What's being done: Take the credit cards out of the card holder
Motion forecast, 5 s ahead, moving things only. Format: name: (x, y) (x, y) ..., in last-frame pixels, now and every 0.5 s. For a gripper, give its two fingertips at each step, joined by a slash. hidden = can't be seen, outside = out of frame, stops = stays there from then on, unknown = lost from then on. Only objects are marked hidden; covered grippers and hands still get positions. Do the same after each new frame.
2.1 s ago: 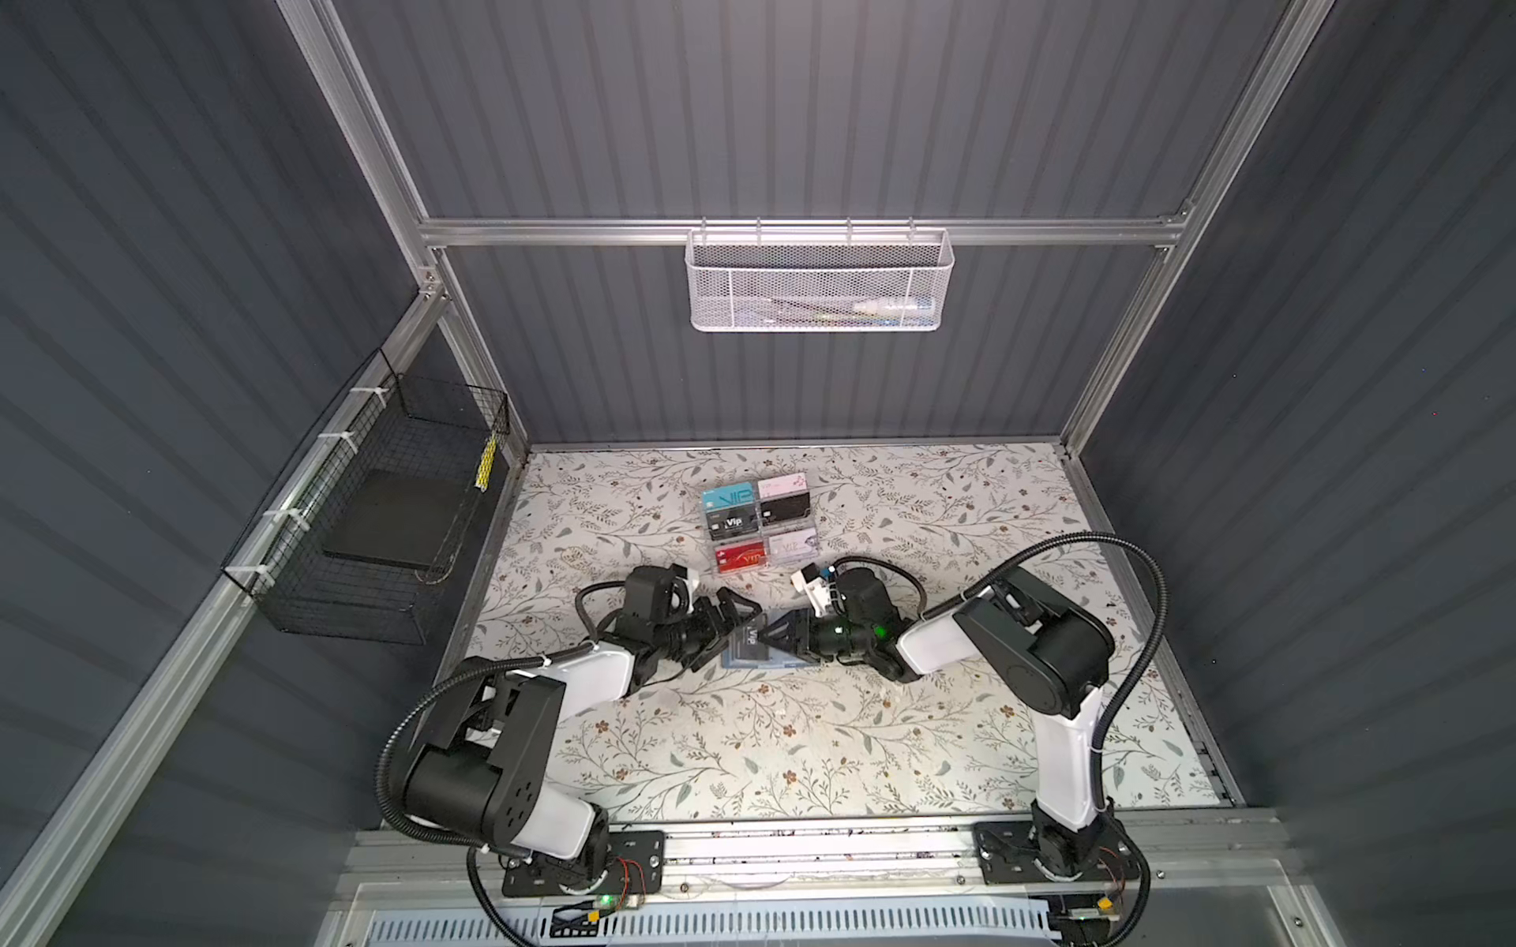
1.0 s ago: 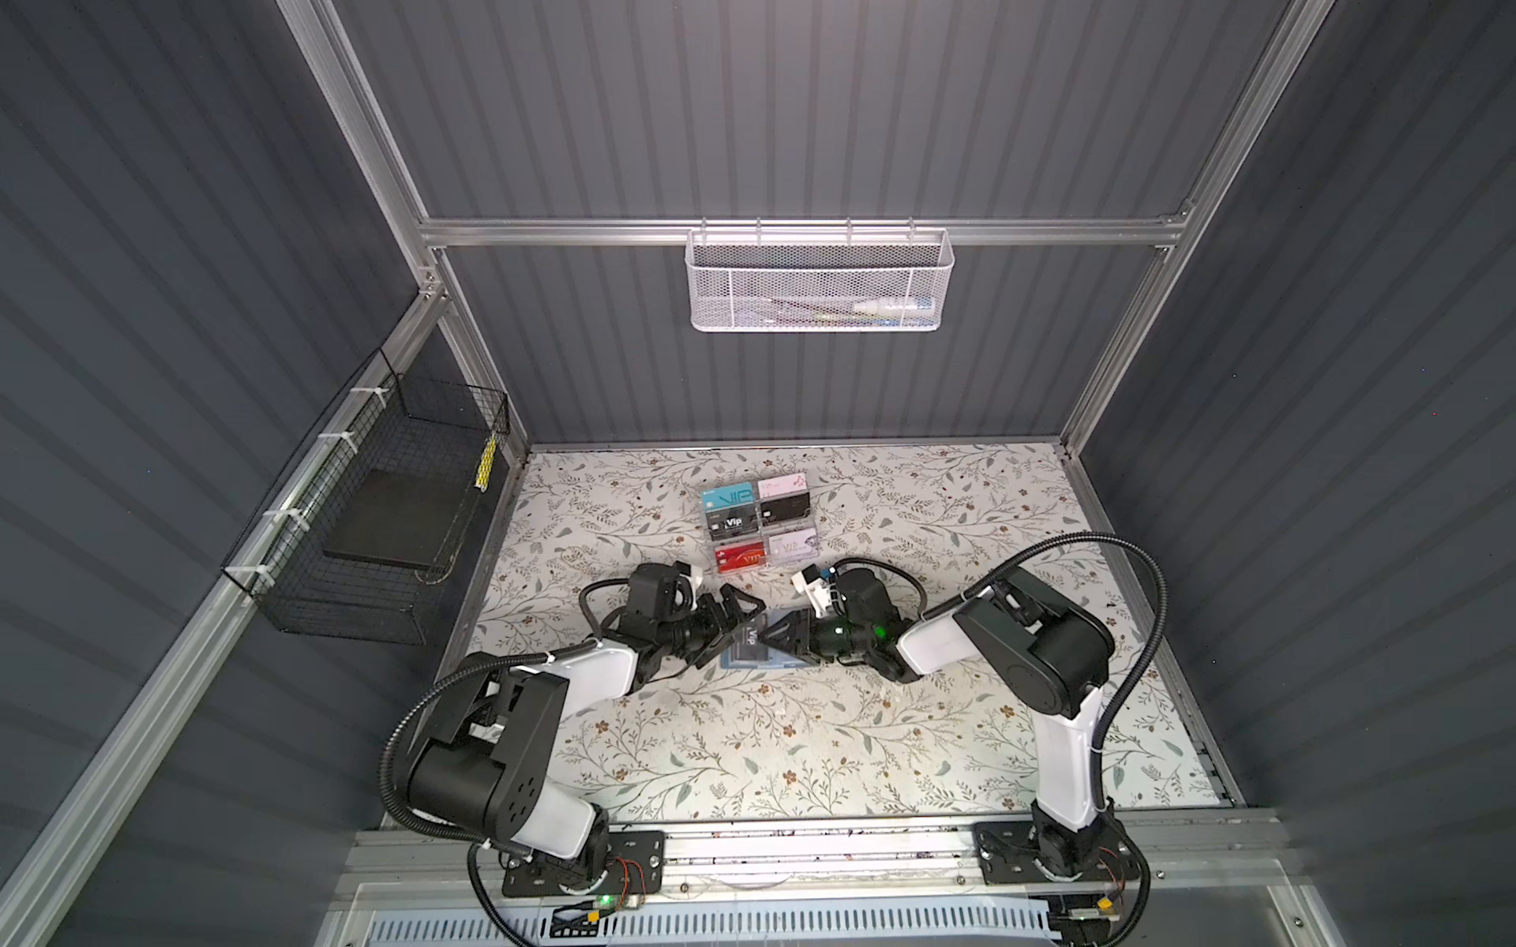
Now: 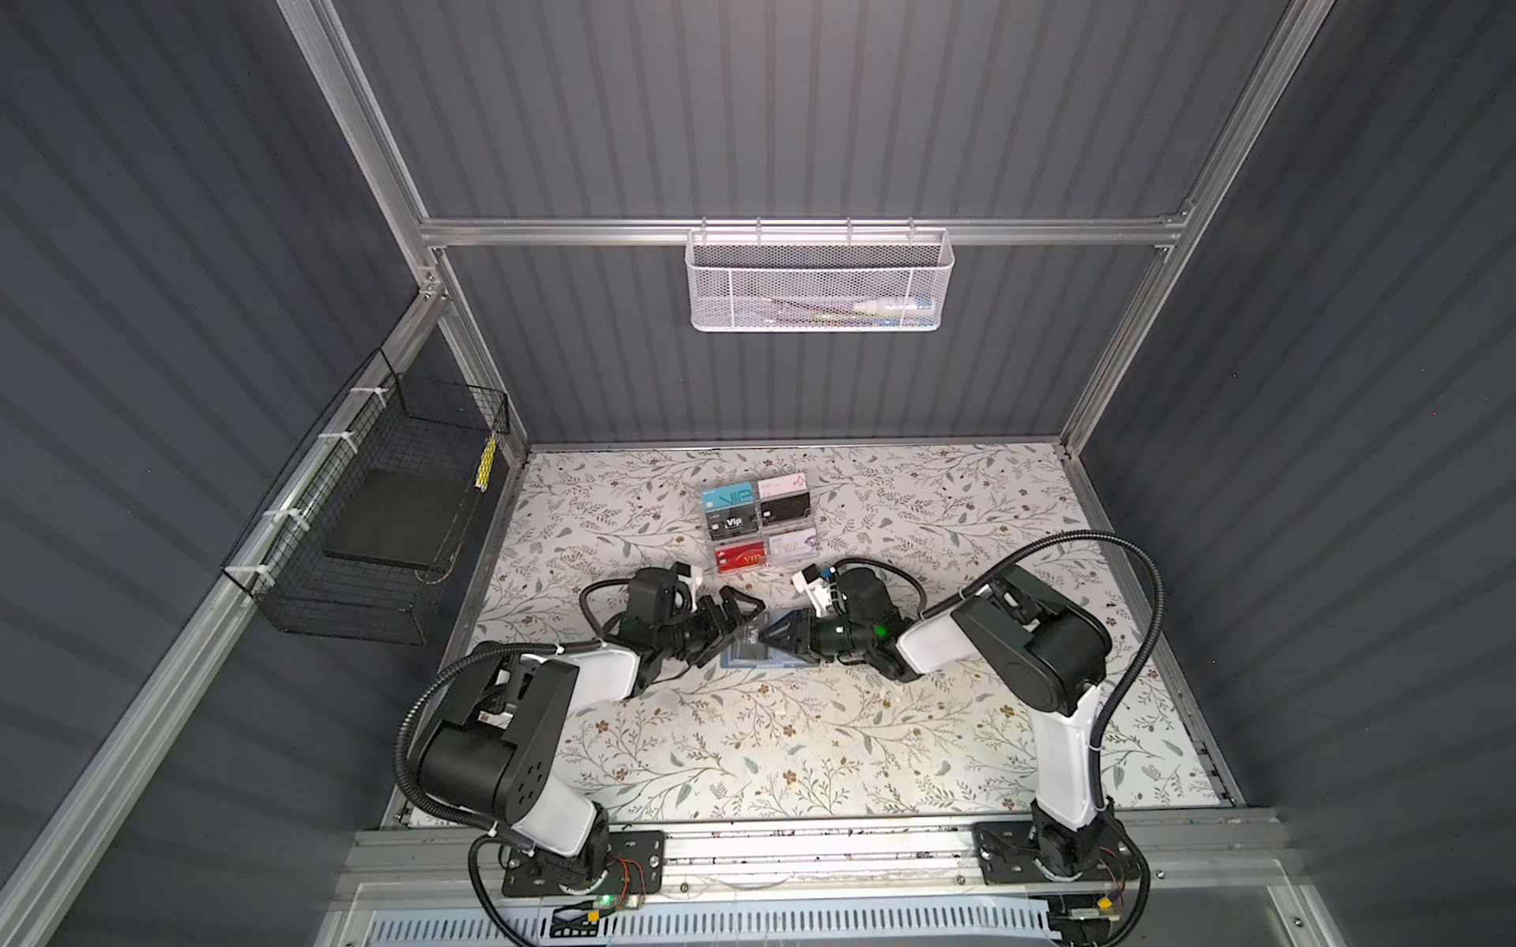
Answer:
black credit card: (749, 639) (749, 639) (749, 638) (751, 634) (753, 632) (753, 632) (754, 632) (756, 632) (759, 629) (768, 625) (774, 619)

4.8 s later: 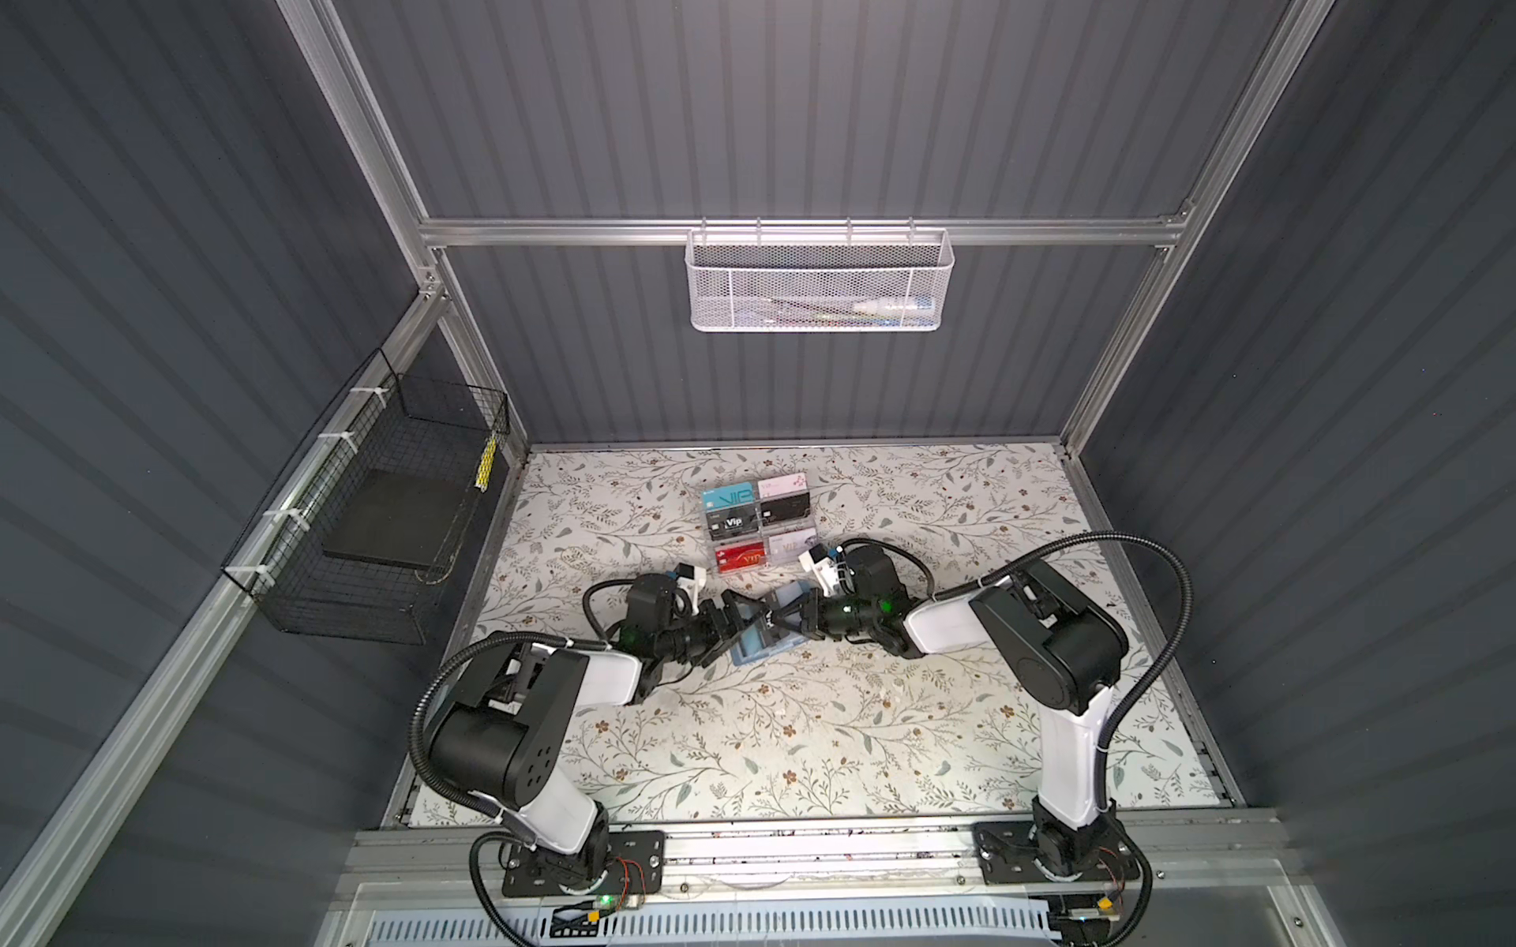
black credit card: (770, 623) (780, 614) (791, 607) (801, 566) (784, 517) (749, 518) (734, 522) stops
robot's left gripper: (739, 636)/(767, 609) (741, 635)/(768, 609) (736, 638)/(764, 612) (722, 650)/(756, 622) (714, 641)/(750, 613) (693, 621)/(725, 588) (692, 617)/(721, 582) (685, 611)/(711, 574) stops
robot's right gripper: (771, 619)/(774, 620) (782, 610)/(784, 611) (795, 611)/(796, 611) (809, 575)/(811, 575) (803, 515)/(806, 513) (772, 526)/(773, 523) (744, 514)/(743, 511) stops

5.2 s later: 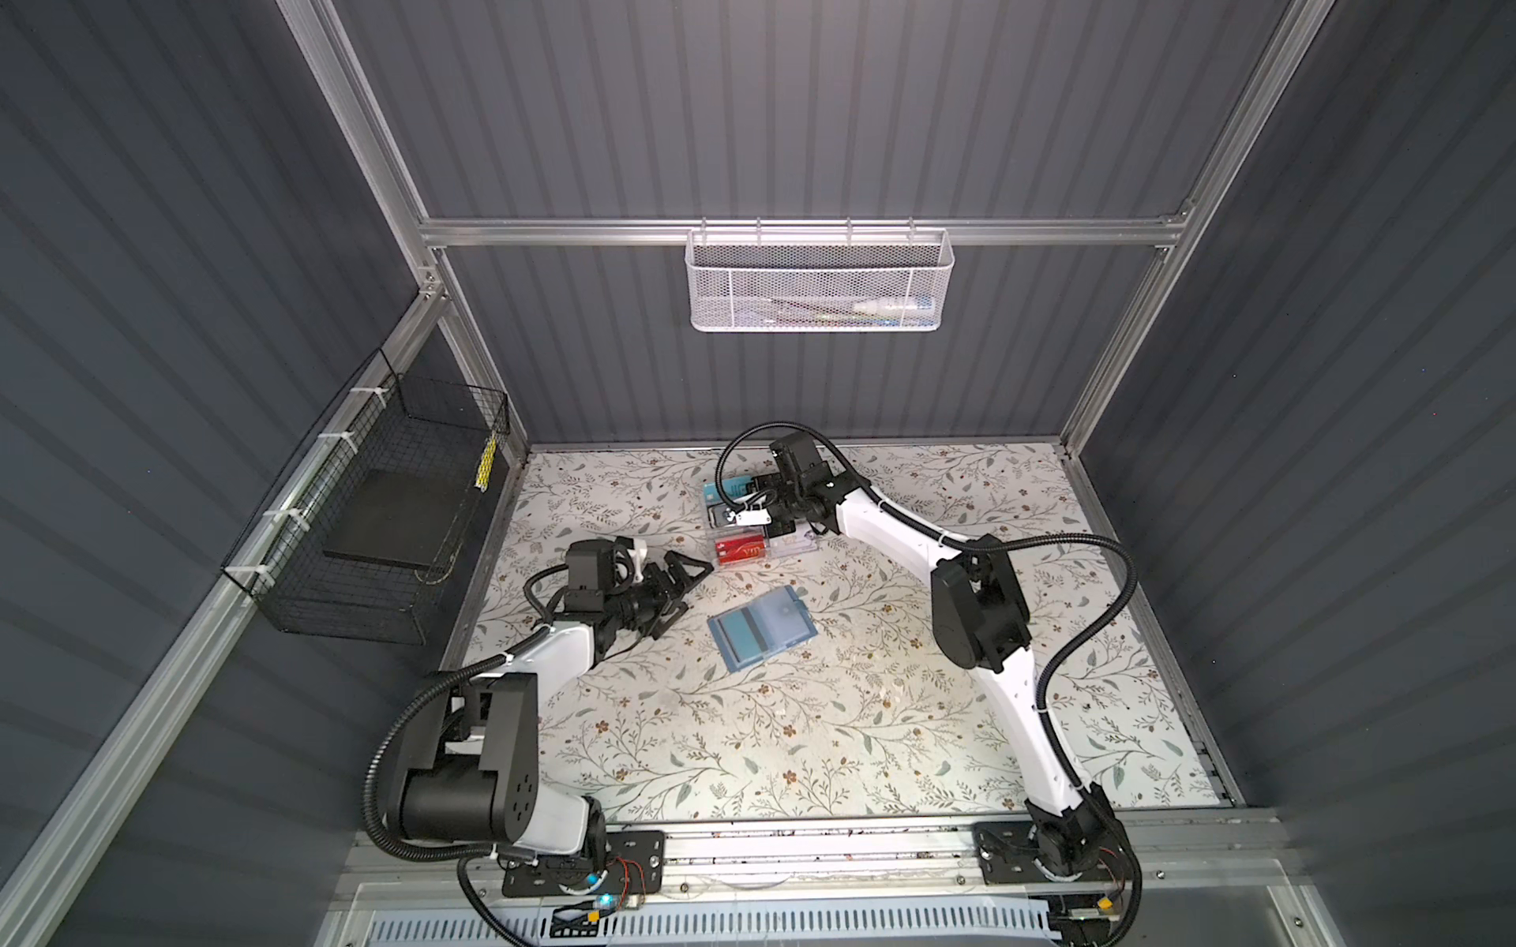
robot's left gripper: (686, 604)/(710, 567) (686, 604)/(710, 567) (686, 602)/(709, 565) (684, 578)/(704, 542) (678, 563)/(697, 527) (680, 559)/(697, 523) (681, 559)/(698, 522) (683, 563)/(700, 526) (684, 561)/(701, 525) (705, 546)/(739, 522) (641, 544)/(696, 528)
robot's right gripper: (739, 516)/(737, 508) (739, 514)/(737, 500) (736, 498)/(736, 474) (742, 468)/(773, 416) (739, 498)/(775, 490) (710, 523)/(742, 525) (700, 508)/(732, 511) (698, 510)/(729, 514) (705, 516)/(736, 520) (778, 502)/(814, 504) (939, 531)/(999, 538)

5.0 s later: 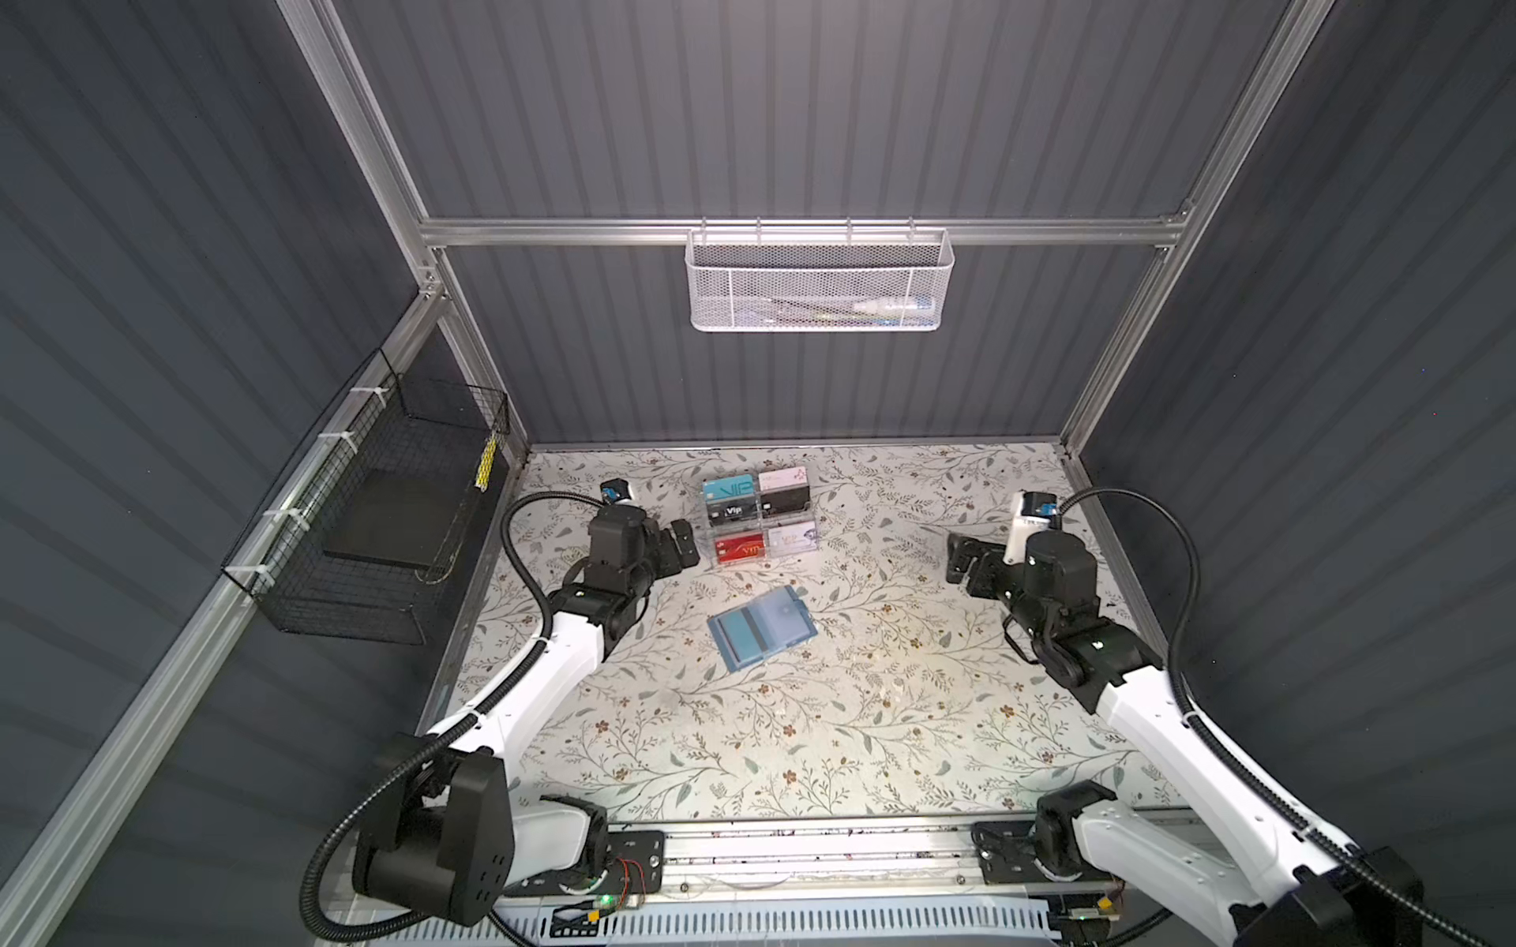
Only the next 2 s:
robot's left gripper: (632, 544)/(688, 527) (578, 580)/(634, 574) stops
robot's right gripper: (950, 536)/(1012, 545) (998, 566)/(1063, 578) (987, 563)/(1050, 570) (1002, 558)/(1064, 572) (1001, 559)/(1062, 571)

